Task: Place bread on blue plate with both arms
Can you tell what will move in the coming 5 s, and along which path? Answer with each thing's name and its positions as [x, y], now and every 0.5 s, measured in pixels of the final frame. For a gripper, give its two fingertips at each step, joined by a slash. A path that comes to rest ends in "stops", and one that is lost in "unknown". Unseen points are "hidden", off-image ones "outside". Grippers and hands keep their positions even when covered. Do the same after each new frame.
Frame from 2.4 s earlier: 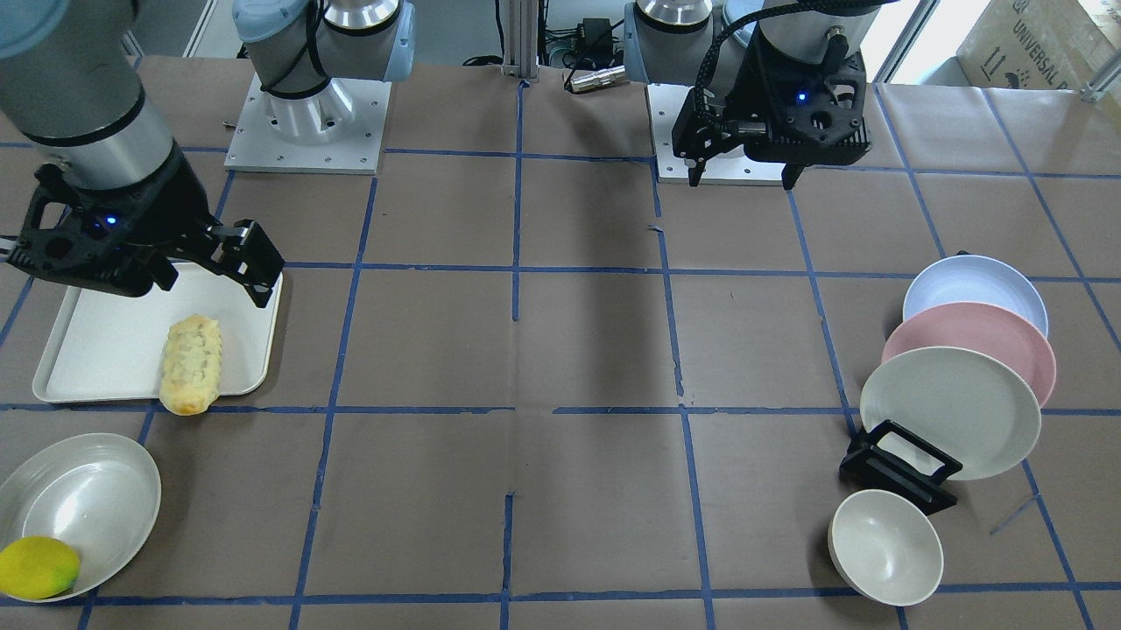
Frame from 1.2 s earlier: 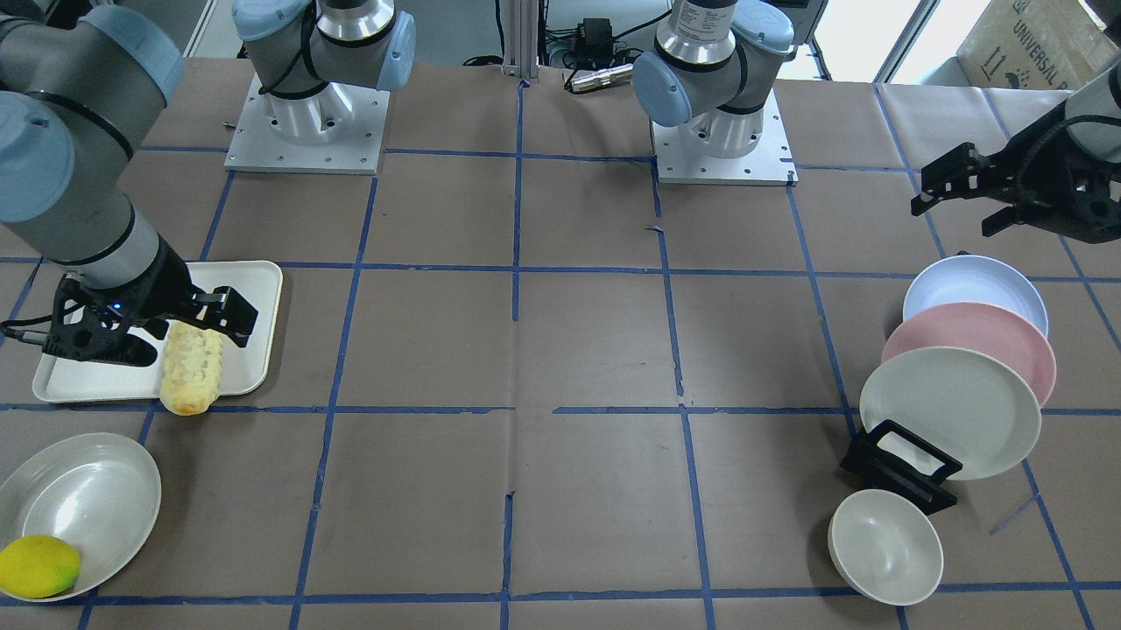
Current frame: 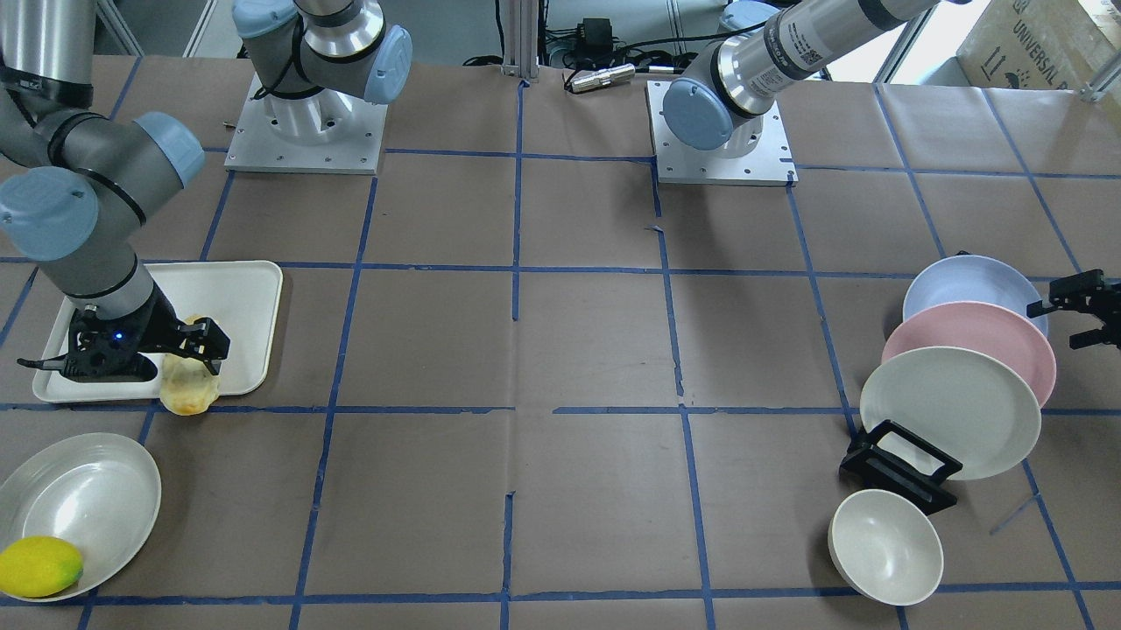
yellow bread loaf: [191, 364] [197, 355] [203, 346] [194, 328] [149, 287] [195, 278] [223, 276] [242, 275] [242, 276] [245, 278] [349, 320]
blue plate: [976, 310] [974, 307] [973, 305] [974, 288] [979, 237] [936, 184] [795, 225] [654, 285] [579, 340] [507, 394] [523, 397]
robot's left gripper: [1069, 341]/[1029, 313] [1038, 352]/[1005, 326] [1014, 339]/[1005, 333] [1028, 325]/[1024, 322] [1035, 268]/[1031, 264] [1006, 205]/[1001, 201] [872, 234]/[865, 230] [696, 305]/[689, 303] [592, 360]/[586, 359] [575, 403]/[556, 399] [673, 361]/[606, 349]
robot's right gripper: [215, 370]/[146, 371] [223, 369]/[156, 370] [227, 361]/[176, 360] [211, 334]/[200, 334] [164, 294]/[152, 293] [197, 279]/[185, 277] [250, 284]/[239, 282] [255, 284]/[244, 282] [255, 285]/[244, 283] [256, 285]/[245, 283] [351, 322]/[340, 320]

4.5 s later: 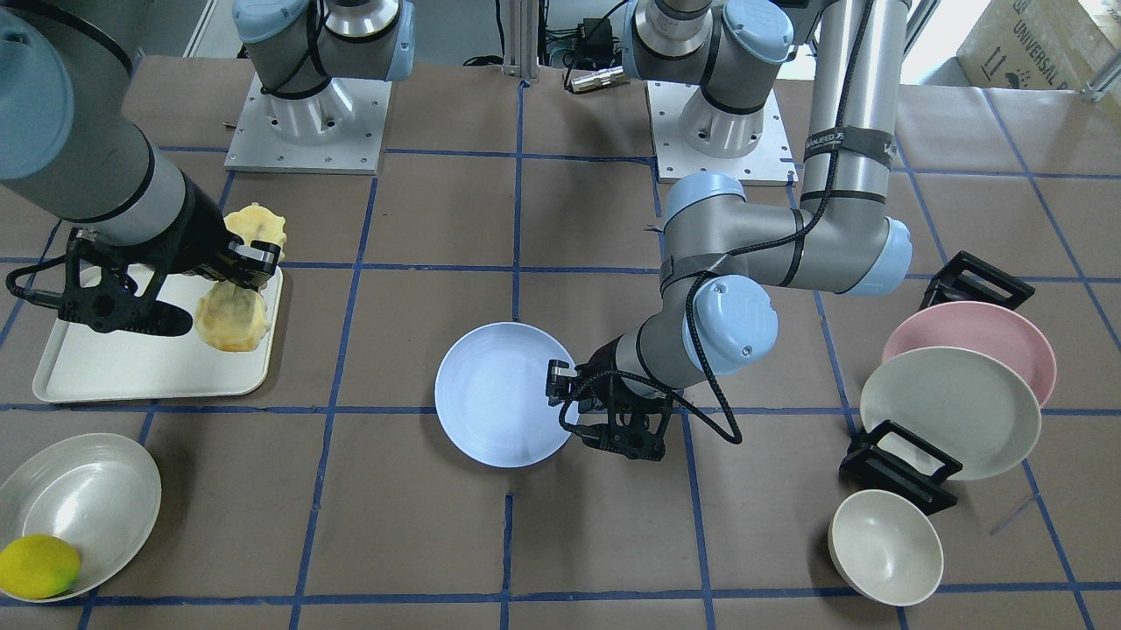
yellow bread loaf: [242, 277] [345, 318] [449, 380] [522, 426] [515, 427] stops
robot's left gripper: [573, 402]/[558, 398] [668, 365]/[602, 354] [778, 237]/[698, 227] [809, 173]/[721, 161] [795, 215]/[708, 200] [790, 219]/[704, 206] [792, 202]/[706, 193] [793, 202]/[707, 194] [795, 202]/[710, 194] [793, 205]/[708, 196] [809, 212]/[722, 206]
robot's right gripper: [256, 284]/[244, 283] [344, 319]/[334, 317] [504, 400]/[496, 397] [540, 426]/[527, 422] [547, 437]/[498, 424] [483, 412]/[409, 398] [373, 380]/[288, 370] [260, 333]/[172, 323] [219, 303]/[129, 291] [237, 276]/[151, 261] [264, 271]/[179, 257]

